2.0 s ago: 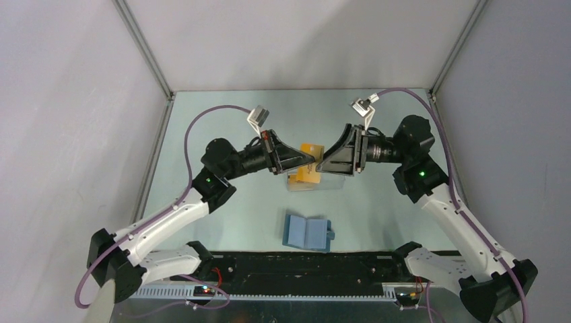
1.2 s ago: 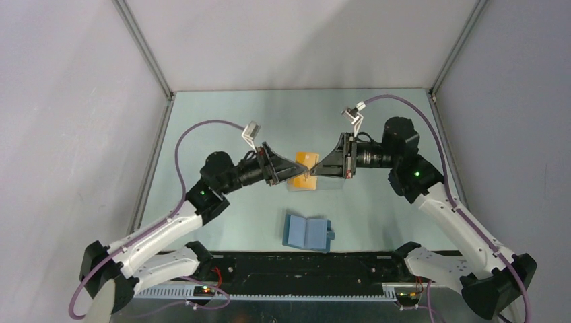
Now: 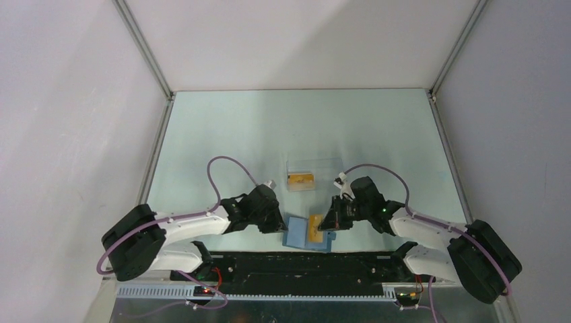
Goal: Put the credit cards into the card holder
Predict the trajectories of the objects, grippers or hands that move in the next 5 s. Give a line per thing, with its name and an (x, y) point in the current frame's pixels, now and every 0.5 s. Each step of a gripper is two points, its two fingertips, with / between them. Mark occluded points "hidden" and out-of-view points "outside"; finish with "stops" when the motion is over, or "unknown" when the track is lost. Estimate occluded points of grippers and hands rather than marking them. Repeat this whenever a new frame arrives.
orange credit card: (316, 228) (312, 229) (309, 230) (309, 236) (305, 236) (306, 232) (300, 232) stops
robot's right gripper: (318, 228)/(318, 228) (316, 227)/(316, 227) (311, 231)/(311, 231) (311, 236)/(311, 236) (309, 235)/(309, 235) (310, 231)/(310, 231) (304, 232)/(304, 232) (298, 227)/(307, 231) (294, 228)/(303, 232) (290, 229)/(301, 232) (293, 231)/(309, 232)

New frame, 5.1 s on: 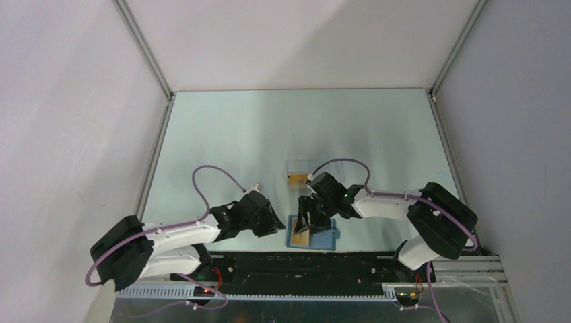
orange credit card: (301, 232) (300, 236) (305, 236) (306, 235) (305, 238) (314, 236) (321, 234) (321, 234) stops
robot's left gripper: (277, 229)/(284, 226) (278, 229)/(286, 226) (280, 217)/(295, 215) (292, 217)/(306, 217) (295, 223)/(305, 223) (296, 239)/(304, 239) (310, 240)/(322, 239) (302, 228)/(317, 226) (276, 231)/(292, 225) (290, 232)/(304, 227) (273, 187)/(286, 178)
robot's right gripper: (295, 232)/(308, 233) (292, 234)/(306, 232) (305, 235)/(324, 232) (325, 241)/(343, 244) (320, 237)/(333, 241) (308, 217)/(319, 219) (299, 214)/(312, 215) (309, 213)/(327, 213) (328, 203)/(348, 206) (323, 177)/(341, 181) (312, 149)/(324, 151)

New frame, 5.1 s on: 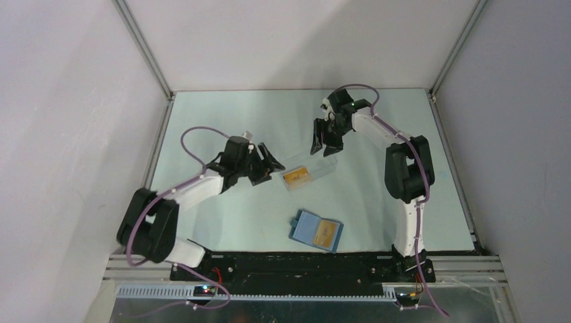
clear plastic tray: (307, 167) (309, 169) (312, 174) (314, 178) stops
robot's left gripper: (272, 177)/(284, 168) (280, 175)/(283, 174) (286, 175)/(286, 175) (286, 179)/(286, 179) stops
robot's right gripper: (312, 153)/(323, 155) (311, 172)/(322, 173) (308, 175)/(314, 175) (310, 184)/(313, 185) (309, 185)/(312, 185) (308, 184)/(309, 184) (310, 184)/(313, 184) (310, 185)/(310, 185) (310, 183)/(310, 183) (300, 177)/(300, 177) (293, 178)/(297, 179)

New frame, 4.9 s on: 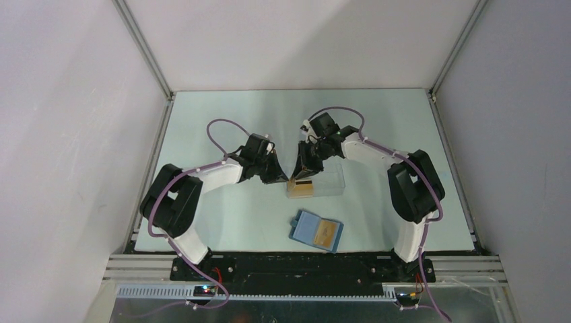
orange credit card: (296, 179) (298, 181) (301, 179) (304, 173) (304, 174) (304, 176) (300, 170) (293, 161) (297, 163) (308, 168) (327, 210)
robot's left gripper: (287, 180)/(287, 180) (287, 180)/(287, 180) (275, 179)/(288, 174) (277, 166)/(290, 168) (301, 204)/(305, 208) (309, 203)/(309, 203) (303, 172)/(303, 172) (300, 167)/(300, 167) (301, 168)/(301, 168) (298, 176)/(301, 176) (279, 209)/(290, 205)
robot's right gripper: (293, 177)/(295, 178) (294, 181)/(296, 182) (303, 179)/(303, 179) (310, 178)/(310, 178) (310, 200)/(310, 200) (310, 188)/(319, 185) (319, 161)/(325, 161) (302, 155)/(303, 154) (291, 160)/(291, 160) (306, 166)/(306, 166) (327, 212)/(327, 212)

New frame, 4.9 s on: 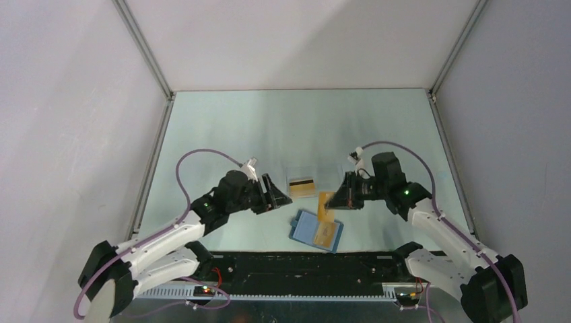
orange credit card: (326, 234) (326, 234) (332, 234) (338, 232) (340, 232) stops
orange credit card: (327, 207) (327, 221) (328, 222) (334, 225) (340, 227) (335, 227) (335, 227) (337, 226) (336, 226) (334, 228) (332, 231)
blue card holder: (316, 231) (316, 231) (321, 232) (327, 232) (329, 232) stops
robot's left gripper: (280, 205)/(291, 200) (284, 220)/(294, 216) (297, 230)/(303, 228) (302, 236)/(306, 234) (304, 236)/(306, 235) (306, 235)/(308, 234) stops
robot's right gripper: (325, 206)/(325, 206) (325, 221)/(325, 221) (326, 221)/(326, 221) (333, 224)/(333, 224) (339, 225)/(339, 225) (332, 223)/(332, 223) (335, 227)/(335, 227) (340, 225)/(340, 225) (334, 223)/(334, 223) (332, 227)/(332, 227) (330, 232)/(330, 232)

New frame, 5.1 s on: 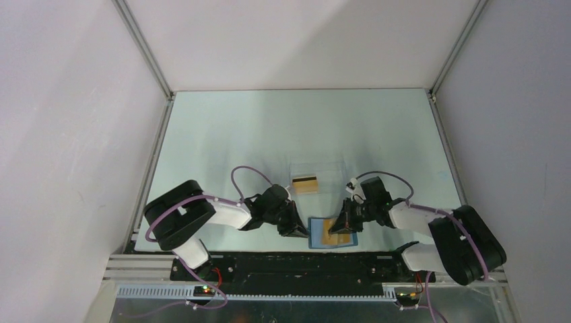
orange credit card: (331, 232) (332, 233) (333, 234) (335, 236) (337, 236) (335, 237) (332, 237) (329, 236) (325, 234) (321, 230) (318, 228)
robot's left gripper: (309, 235)/(309, 235) (309, 235)/(309, 235) (310, 235)/(310, 235) (310, 235)/(310, 235) (311, 235)/(311, 235) (311, 235)/(311, 235) (311, 235)/(311, 235) (310, 235)/(310, 235) (300, 232)/(300, 232) stops
robot's right gripper: (329, 232)/(329, 232) (329, 232)/(329, 232) (333, 235)/(333, 235) (333, 235)/(333, 235) (337, 235)/(337, 235) (333, 237)/(333, 237) (327, 235)/(337, 238) (319, 234)/(333, 238) (310, 231)/(328, 233) (316, 230)/(335, 230) (310, 229)/(323, 230)

